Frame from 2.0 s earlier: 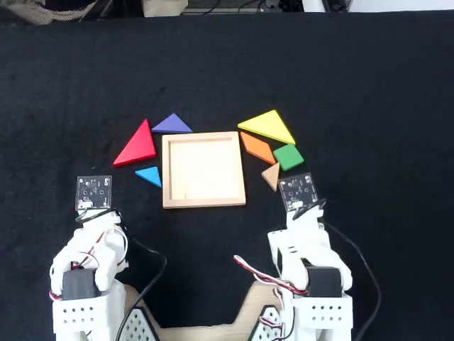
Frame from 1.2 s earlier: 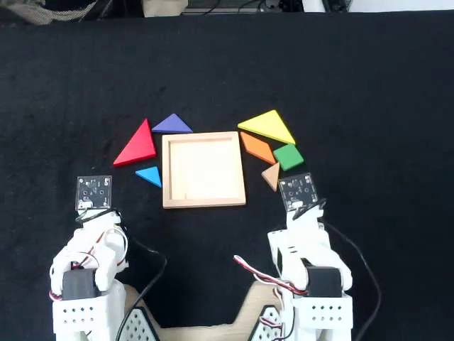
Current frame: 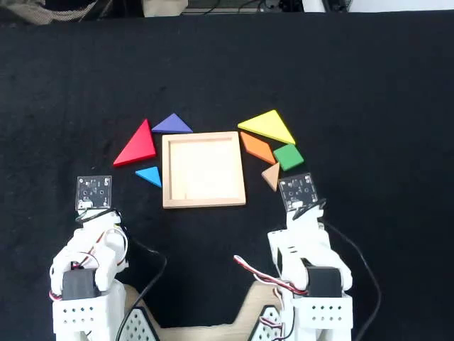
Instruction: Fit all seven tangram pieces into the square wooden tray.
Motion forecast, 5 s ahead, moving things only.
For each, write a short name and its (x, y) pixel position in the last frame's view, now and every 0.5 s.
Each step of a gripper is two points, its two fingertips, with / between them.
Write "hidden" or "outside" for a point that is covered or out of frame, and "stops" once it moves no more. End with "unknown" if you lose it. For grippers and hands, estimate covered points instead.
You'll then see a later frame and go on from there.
left gripper: (101, 223)/(109, 224) (101, 223)/(109, 224) (101, 223)/(109, 224) (101, 223)/(109, 224) (103, 223)/(111, 224) (102, 209)/(111, 209) (101, 182)/(116, 181) (108, 174)/(134, 175) (107, 179)/(136, 183) (106, 175)/(138, 179) (106, 172)/(138, 175)
right gripper: (287, 226)/(294, 224) (287, 226)/(294, 224) (287, 226)/(294, 224) (287, 226)/(294, 224) (287, 226)/(294, 224) (285, 209)/(292, 208) (281, 183)/(294, 180) (282, 173)/(302, 165) (284, 156)/(304, 142) (280, 137)/(298, 118) (273, 136)/(287, 115)

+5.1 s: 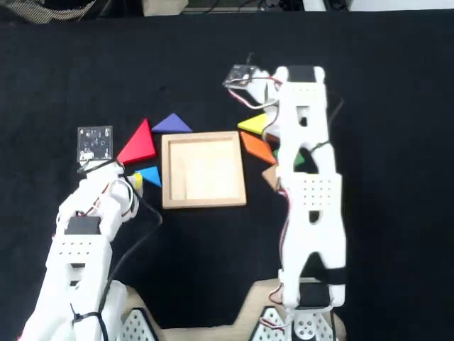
yellow large triangle: (269, 126) (269, 126) (269, 129) (271, 134) (276, 140) (281, 147) (284, 151) (284, 151) (286, 151) (287, 152) (277, 141)
orange parallelogram: (258, 148) (258, 148) (257, 149) (257, 151) (259, 154) (261, 157) (262, 159) (262, 159) (261, 159) (261, 161) (260, 163)
green square: (288, 157) (288, 157) (289, 159) (289, 161) hidden hidden hidden (295, 173) (296, 173) (298, 179) (298, 185)
right gripper: (271, 137)/(285, 116) (267, 139)/(277, 115) (267, 141)/(275, 120) (267, 141)/(275, 123) (271, 136)/(280, 119) (275, 131)/(286, 114) (278, 135)/(291, 118) (280, 153)/(294, 134) (283, 160)/(294, 144) (285, 158)/(292, 146) (276, 145)/(280, 134)

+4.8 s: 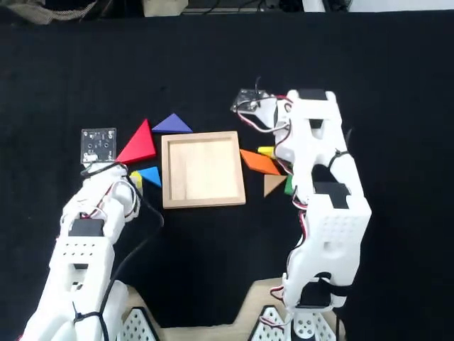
yellow large triangle: (286, 154) (263, 121) (221, 134) (204, 155) (195, 172) (204, 168) (206, 166) (206, 166) (205, 178) (204, 189) (205, 190)
left gripper: (109, 170)/(138, 171) (109, 170)/(138, 169) (105, 170)/(128, 168) stops
right gripper: (286, 158)/(290, 148) (262, 125)/(266, 115) (222, 139)/(226, 128) (208, 159)/(211, 148) (201, 176)/(203, 165) (200, 182)/(200, 157) (210, 175)/(209, 153) (207, 163)/(211, 147) (200, 169)/(206, 156) (196, 180)/(201, 167) (199, 177)/(203, 163)

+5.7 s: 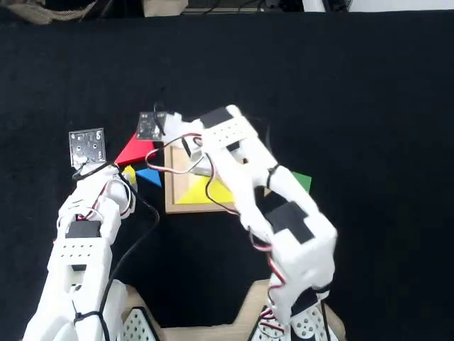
red large triangle: (138, 146) (138, 146) (138, 146) hidden (138, 146) (138, 146) (137, 145) (136, 143) (130, 148) (123, 152) (119, 154)
left gripper: (106, 170)/(129, 166) (105, 168)/(142, 162) (108, 158)/(143, 163) (125, 143)/(160, 152) (124, 141)/(154, 156) (128, 141)/(158, 154) (130, 140)/(159, 149) (129, 139)/(160, 148) (126, 139)/(153, 148) (123, 139)/(146, 148) (116, 139)/(138, 151)
right gripper: (203, 173)/(206, 158) (222, 165)/(226, 150) (267, 187)/(278, 177) (265, 202)/(277, 194) (265, 203)/(277, 195) (265, 203)/(277, 195) (265, 203)/(277, 195) (265, 203)/(277, 195) (264, 204)/(275, 195) stops

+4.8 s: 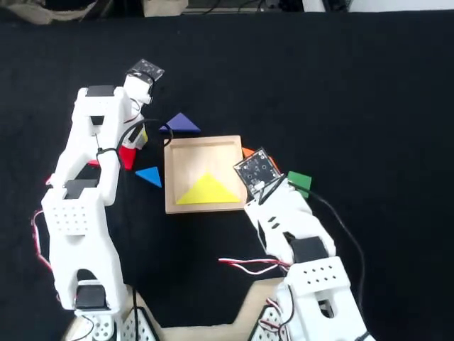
red large triangle: (119, 154) (119, 155) (119, 155) (118, 152) (118, 150) (115, 153) (126, 157) (147, 156) (143, 157) (141, 158) (139, 159)
left gripper: (121, 139)/(142, 148) (109, 138)/(133, 156) (106, 150)/(135, 175) (106, 148)/(133, 171) (106, 147)/(131, 168) (106, 151)/(128, 172) (116, 146)/(131, 161) (135, 131)/(146, 135) (140, 133)/(154, 139) (136, 140)/(156, 149) (132, 148)/(157, 158)

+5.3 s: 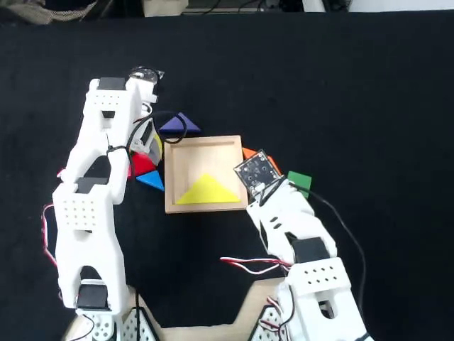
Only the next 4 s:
red large triangle: (138, 159) (135, 161) (129, 165) (125, 167) stops
left gripper: (130, 152)/(157, 164) (126, 153)/(155, 164) (114, 148)/(141, 154) (105, 143)/(134, 149) (104, 145)/(140, 151) (111, 159)/(152, 157) (107, 170)/(144, 171) (112, 168)/(150, 167) (114, 168)/(154, 164)

